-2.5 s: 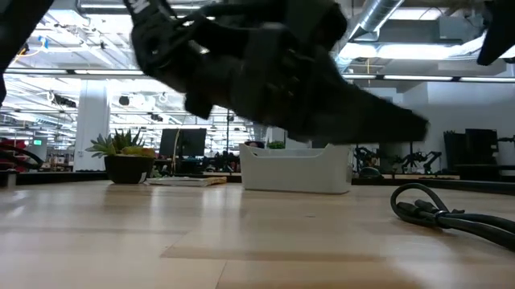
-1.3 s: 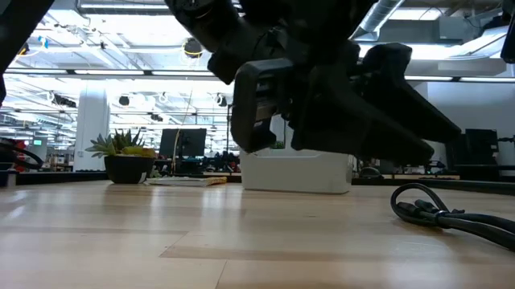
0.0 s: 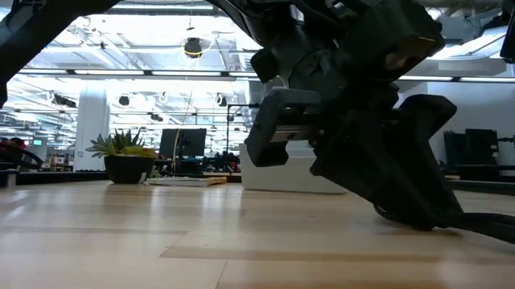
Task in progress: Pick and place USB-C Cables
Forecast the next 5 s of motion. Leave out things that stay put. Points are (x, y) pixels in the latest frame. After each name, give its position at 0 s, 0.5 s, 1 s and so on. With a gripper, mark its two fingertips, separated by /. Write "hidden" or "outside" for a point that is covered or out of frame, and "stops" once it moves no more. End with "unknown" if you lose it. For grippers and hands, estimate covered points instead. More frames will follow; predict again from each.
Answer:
black coiled cable: (459, 219) (401, 176) (343, 132) (274, 70) (219, 64) (221, 14) hidden (257, 6) (252, 9) (246, 12) (244, 13)
robot's left gripper: (436, 247)/(414, 255) (415, 238)/(413, 239) (321, 153)/(321, 153) (268, 70)/(268, 70) (217, 72)/(216, 72) (225, 13)/(225, 13) outside outside (247, 15)/(247, 15) (243, 19)/(243, 19) (246, 9)/(246, 9)
robot's right gripper: outside/(513, 59) (510, 37)/(502, 57) (506, 37)/(498, 57) (506, 37)/(498, 57) (444, 30)/(446, 46) (342, 31)/(352, 39) outside (288, 5)/(293, 20) (254, 24)/(258, 41) outside/(255, 6) outside/(254, 1)

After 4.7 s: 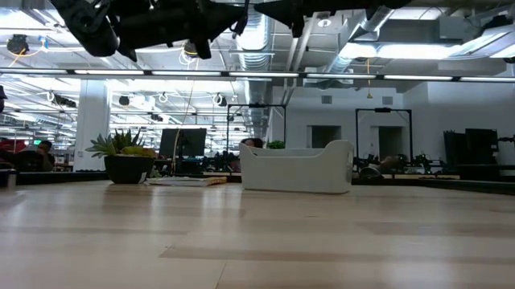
black coiled cable: (243, 13) (244, 13) (245, 15) (245, 19) (245, 25) (254, 40) (276, 69) (299, 97) (308, 132) hidden hidden
robot's left gripper: (244, 13)/(244, 13) (246, 8)/(246, 8) (247, 14)/(247, 14) (247, 16)/(247, 16) (248, 23)/(248, 23) (248, 38)/(249, 33) (233, 83)/(237, 69) (206, 41)/(208, 26) (187, 64)/(191, 51) (187, 68)/(191, 57) (183, 74)/(187, 63)
robot's right gripper: outside/(254, 7) outside/(254, 2) outside/(254, 17) outside/(254, 12) (242, 19)/(244, 22) (255, 6)/(255, 6) (301, 36)/(301, 36) (310, 85)/(310, 85) (301, 138)/(302, 139) (292, 163)/(300, 164) (278, 132)/(289, 136)

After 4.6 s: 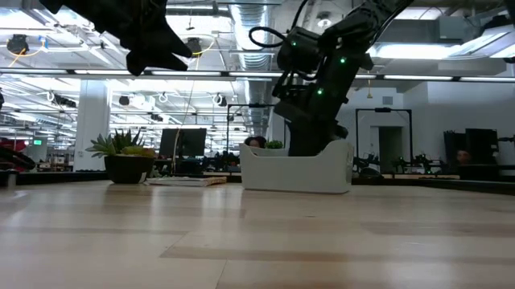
robot's left gripper: (187, 68)/(191, 58) (183, 74)/(188, 64) (193, 62)/(198, 48) (203, 54)/(206, 37) (194, 21)/(194, 1) outside outside outside outside outside outside
robot's right gripper: (291, 164)/(300, 165) (271, 106)/(281, 113) outside outside outside outside outside outside outside outside outside

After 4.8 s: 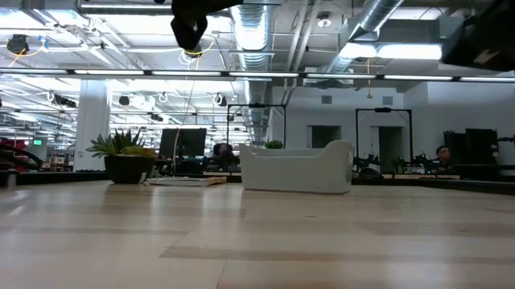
robot's left gripper: outside outside (242, 5)/outside (239, 14)/outside (248, 39)/outside (305, 74)/(315, 31) (423, 133)/(482, 98) outside outside outside outside
robot's right gripper: outside outside outside/(508, 90) outside/(461, 80) outside/(484, 7) outside outside outside outside outside outside

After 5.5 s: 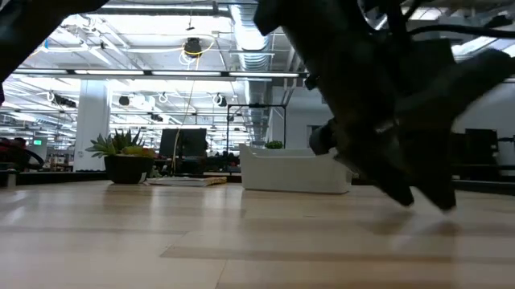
white coiled cable: hidden hidden hidden hidden (389, 201) (332, 196) (332, 196) (326, 195) (306, 198) hidden hidden
robot's left gripper: (413, 202)/(449, 208) outside outside outside (404, 187)/(416, 211) (310, 83)/(325, 87) (311, 159)/(336, 167) (296, 220)/(318, 230) (291, 192)/(291, 193) outside outside

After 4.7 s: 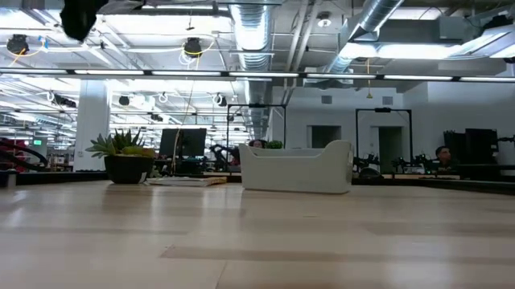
white coiled cable: hidden hidden hidden hidden hidden hidden (206, 29) (248, 79) (295, 129) hidden hidden
robot's left gripper: (142, 1)/(142, 1) outside outside outside outside outside (212, 24)/(213, 10) (200, 53)/(202, 25) (176, 50)/(177, 27) (173, 56)/(176, 36) (173, 56)/(177, 37)
robot's right gripper: outside outside outside outside outside outside (206, 4)/(207, 7) (230, 62)/(231, 63) (270, 124)/(271, 124) (293, 165)/(293, 164) (287, 152)/(293, 150)

